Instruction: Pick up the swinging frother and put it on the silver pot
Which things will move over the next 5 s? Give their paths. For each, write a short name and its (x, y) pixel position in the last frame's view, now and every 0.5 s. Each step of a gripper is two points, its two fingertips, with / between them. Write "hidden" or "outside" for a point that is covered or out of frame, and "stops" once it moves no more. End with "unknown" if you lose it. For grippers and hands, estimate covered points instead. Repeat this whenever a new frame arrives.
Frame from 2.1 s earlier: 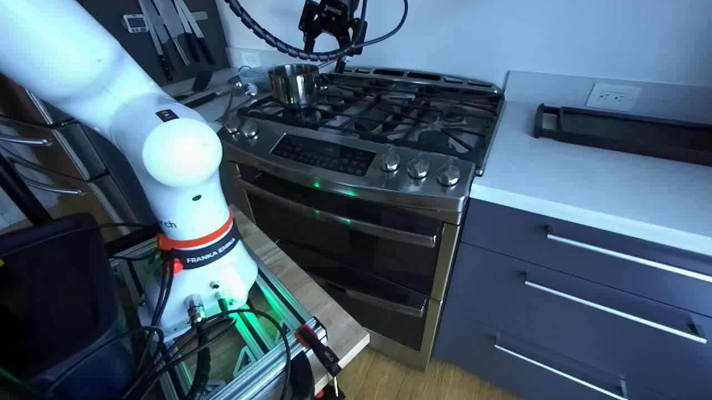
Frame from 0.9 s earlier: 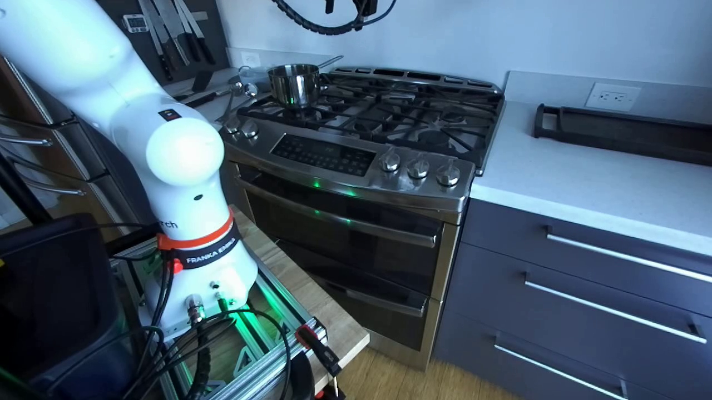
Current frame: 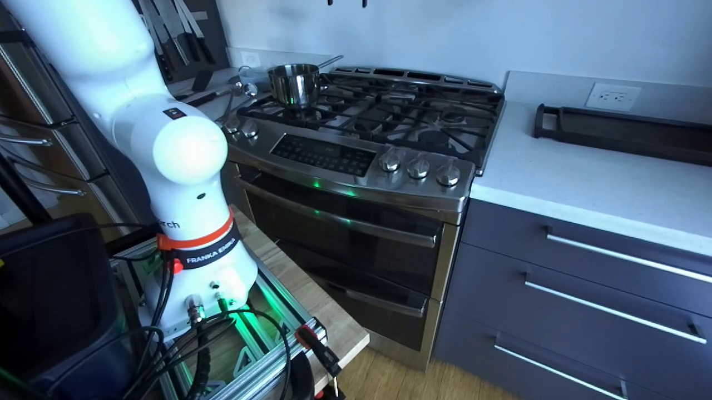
gripper: (364, 7)/(333, 5) outside outside outside outside outside outside outside outside outside outside

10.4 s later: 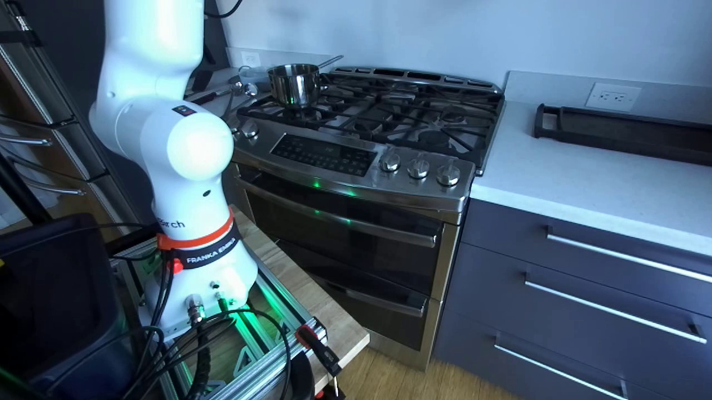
metal wire frother: hidden hidden hidden hidden hidden hidden hidden (284, 9) (282, 16) (281, 30) (287, 41)
gripper: outside outside outside outside outside outside (272, 5)/(271, 4) (275, 12)/(274, 12) (275, 22)/(274, 22) (278, 43)/(277, 43) (286, 53)/(285, 53)

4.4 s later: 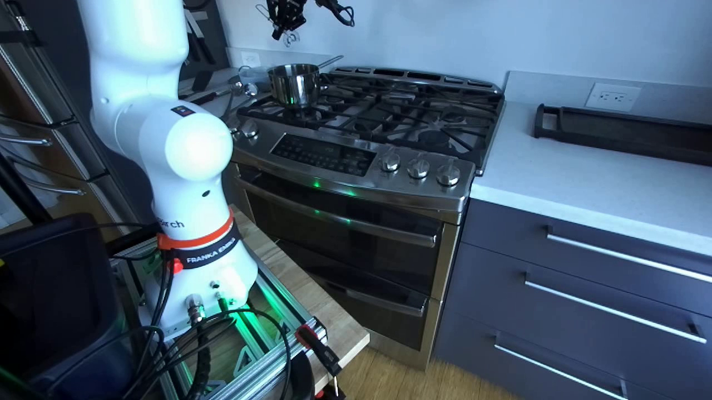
metal wire frother: (279, 28) (287, 38) (290, 51) (293, 63) (294, 67) (294, 66) (293, 66) (293, 68) (293, 71) stops
gripper: (277, 40)/(276, 40) (285, 51)/(284, 51) (291, 64)/(290, 63) (294, 74)/(293, 73) (295, 76)/(294, 76) (294, 75)/(293, 75) (292, 77)/(291, 76) (292, 75)/(291, 74) (294, 81)/(293, 81) (300, 81)/(290, 80) (306, 74)/(282, 70)

